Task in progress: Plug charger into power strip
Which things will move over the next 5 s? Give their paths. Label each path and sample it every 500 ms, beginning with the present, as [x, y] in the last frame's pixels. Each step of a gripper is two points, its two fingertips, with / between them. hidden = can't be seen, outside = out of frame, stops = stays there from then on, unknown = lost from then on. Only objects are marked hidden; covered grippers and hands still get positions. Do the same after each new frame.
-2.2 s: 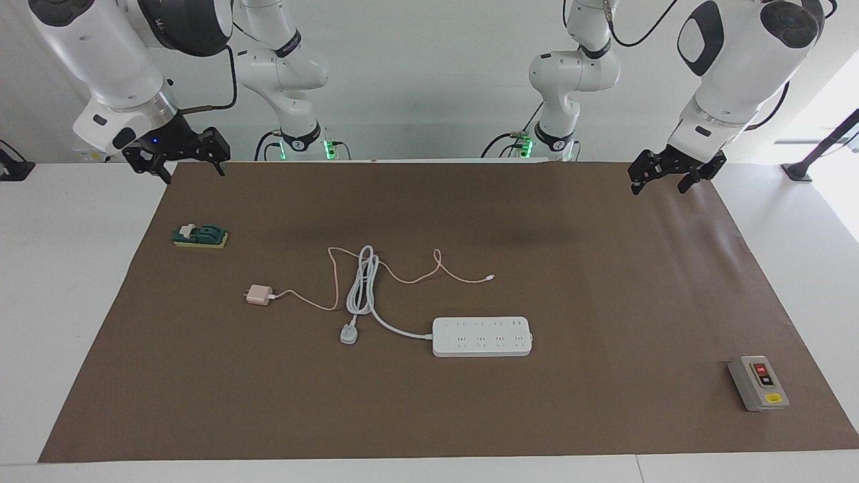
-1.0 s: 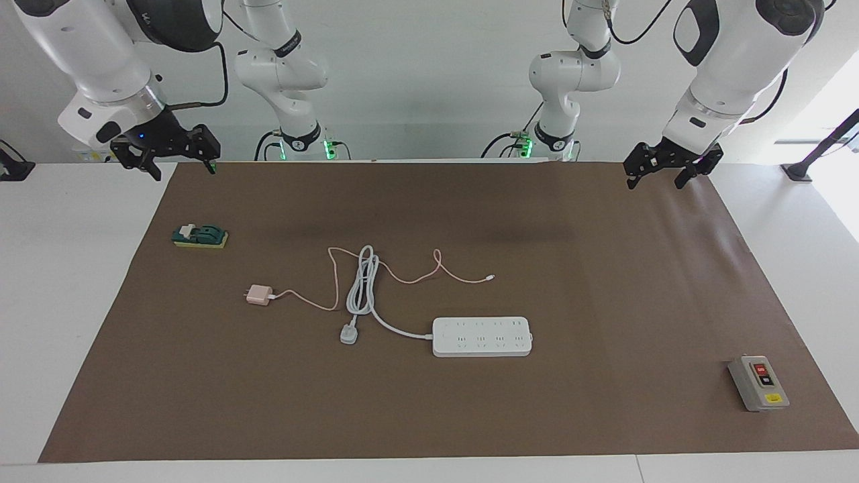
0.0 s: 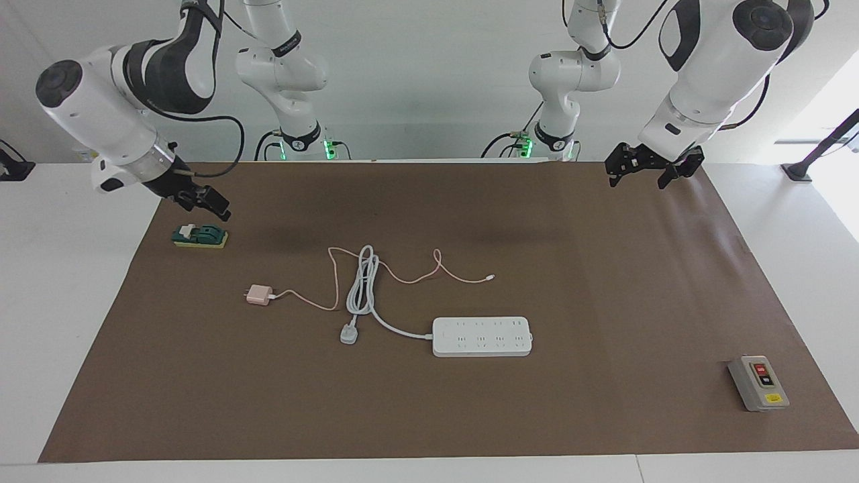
pink charger with cable: [259, 294] [259, 294] [259, 294] [259, 294] [259, 294] [259, 294] [259, 295] [261, 294] [286, 282] [321, 264] [372, 256]
robot's left gripper: [615, 182]/[660, 183] [616, 172]/[663, 174] [566, 143]/[605, 157] [537, 127]/[565, 151] [536, 146]/[548, 169] [540, 179]/[536, 201] [530, 197]/[521, 220] [533, 217]/[523, 237] [531, 233]/[520, 252] [499, 248]/[491, 266] [498, 253]/[491, 271]
robot's right gripper: [191, 207]/[225, 215] [229, 243]/[241, 267] [247, 268]/[245, 298] [254, 276]/[246, 306] [260, 277]/[253, 308] [260, 281]/[252, 311] [265, 290]/[260, 308] [265, 291]/[261, 307] [280, 284]/[277, 301] [324, 260]/[323, 278] [369, 251]/[370, 269]

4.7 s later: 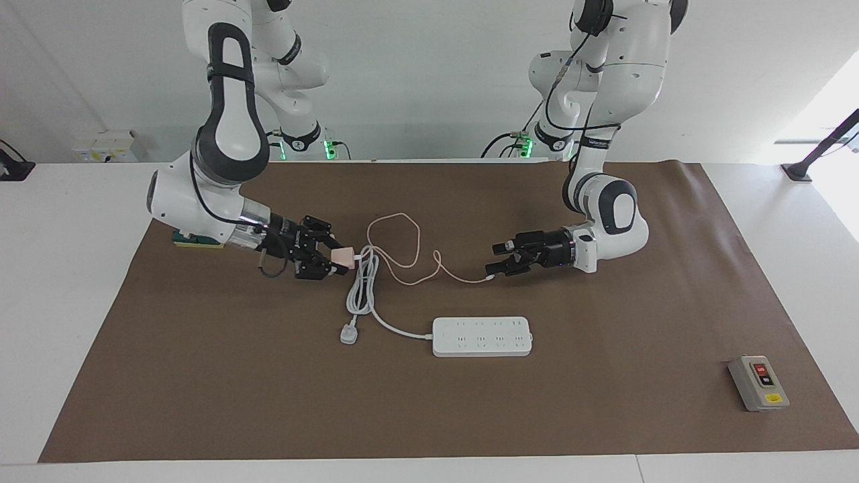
pink charger with cable: [342, 258] [398, 255] [447, 264] [478, 268] [493, 269] [497, 268] [498, 267] [498, 267] [498, 267] [500, 266] [517, 265]
robot's left gripper: [497, 252]/[490, 270] [498, 253]/[491, 271] [498, 253]/[491, 272] [499, 252]/[492, 271] [499, 252]/[492, 271] [501, 253]/[494, 272] [505, 256]/[498, 275] [508, 261]/[500, 281] [506, 263]/[499, 280] [500, 268]/[498, 276] [518, 265]/[518, 272]
robot's right gripper: [345, 252]/[345, 271] [400, 251]/[402, 268] [445, 258]/[448, 276] [479, 263]/[482, 282] [490, 264]/[494, 282] [493, 261]/[497, 279] [493, 261]/[497, 279] [493, 261]/[497, 279] [493, 262]/[497, 280] [493, 261]/[497, 279] [489, 255]/[495, 285]

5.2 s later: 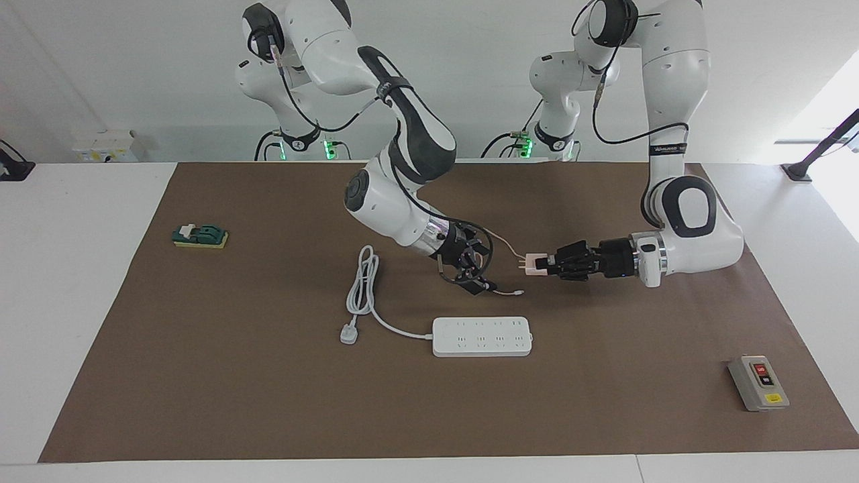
pink charger with cable: [536, 264] [577, 258] [618, 250] [648, 243] [645, 241] [616, 247] [568, 267] [538, 305] [524, 319] [521, 319] [517, 318]
robot's left gripper: [538, 265]/[540, 271] [599, 246]/[605, 251] [636, 246]/[646, 249] [645, 246]/[656, 246] [664, 242]/[676, 241] [622, 249]/[631, 242] [576, 272]/[579, 260] [545, 319]/[543, 306] [536, 329]/[533, 316] [531, 326]/[527, 314] [527, 323]/[524, 311]
robot's right gripper: [487, 254]/[493, 287] [451, 266]/[454, 303] [396, 258]/[400, 295] [336, 243]/[348, 276] [280, 235]/[304, 258] [230, 232]/[267, 242] [190, 214]/[237, 214] [171, 179]/[222, 175] [167, 180]/[218, 177] [165, 180]/[216, 177] [178, 180]/[228, 178]

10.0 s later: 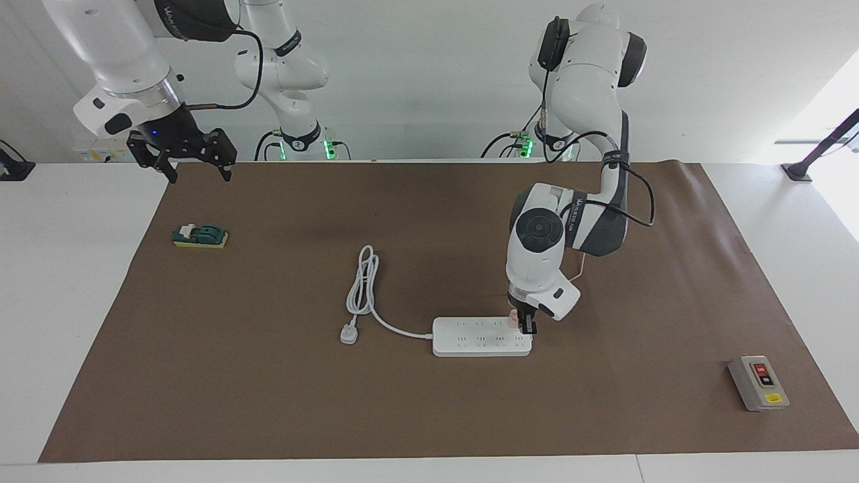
robot's left gripper: [525, 326]/[523, 313] [550, 337]/[541, 299] [607, 313]/[609, 275] [701, 277]/[721, 245] [713, 262]/[739, 235] [712, 246]/[741, 222] [668, 237]/[708, 225] [650, 217]/[690, 207] [640, 192]/[680, 185] [636, 189]/[679, 187] [633, 186]/[676, 185]

